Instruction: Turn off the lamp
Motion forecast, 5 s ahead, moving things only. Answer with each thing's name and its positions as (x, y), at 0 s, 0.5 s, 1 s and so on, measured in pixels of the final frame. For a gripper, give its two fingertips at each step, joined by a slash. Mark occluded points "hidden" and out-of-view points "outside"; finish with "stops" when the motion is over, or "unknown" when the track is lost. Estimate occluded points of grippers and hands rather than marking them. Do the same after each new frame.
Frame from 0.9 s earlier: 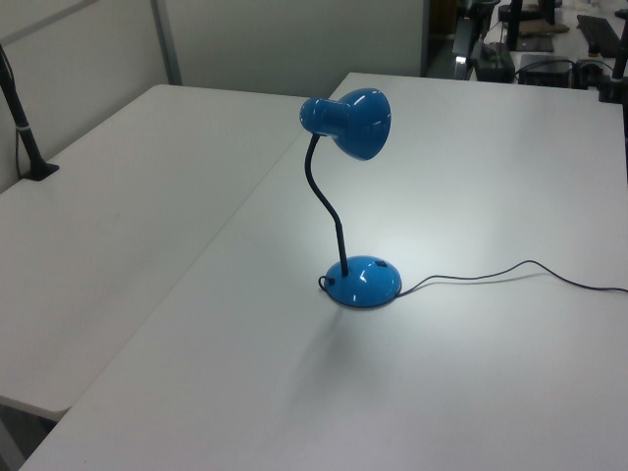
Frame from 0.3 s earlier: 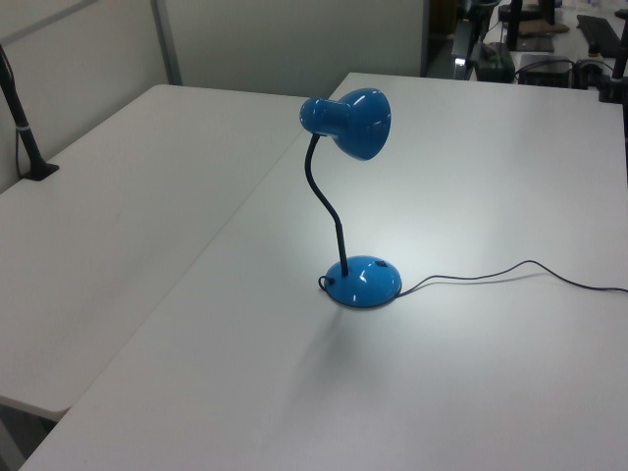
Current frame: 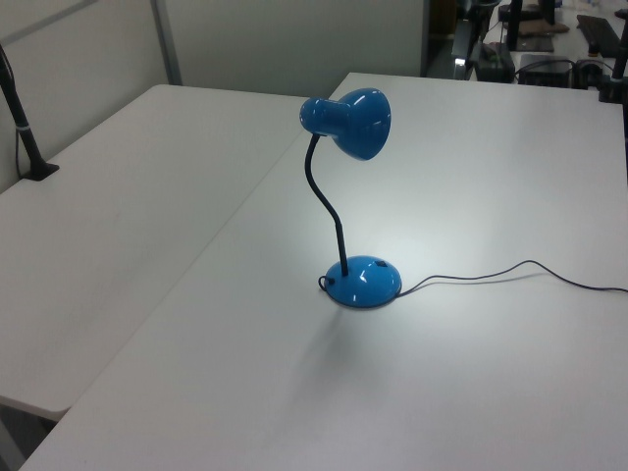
gripper: (471, 61)/(459, 78) (471, 85)/(468, 104) (472, 124)/(478, 140) (443, 179)/(443, 180) (412, 225)/(412, 225) (396, 246)/(396, 247) (389, 254)/(389, 255) (387, 256)/(387, 257) (384, 261)/(384, 261) (382, 262)/(382, 262) (408, 260)/(408, 260)

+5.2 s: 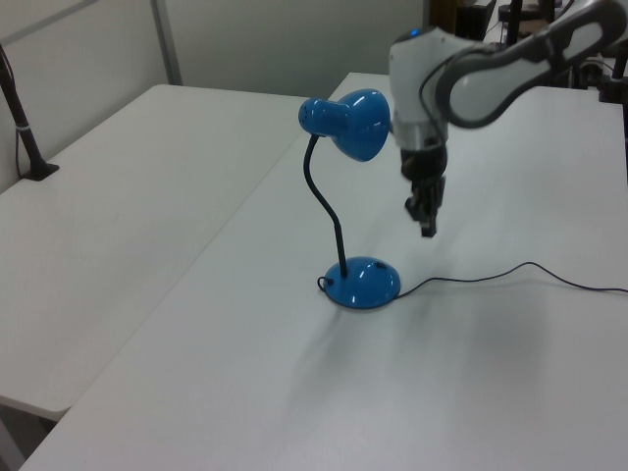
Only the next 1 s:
gripper: (428, 237)/(426, 239) (465, 135)/(455, 152) (470, 57)/(456, 73)

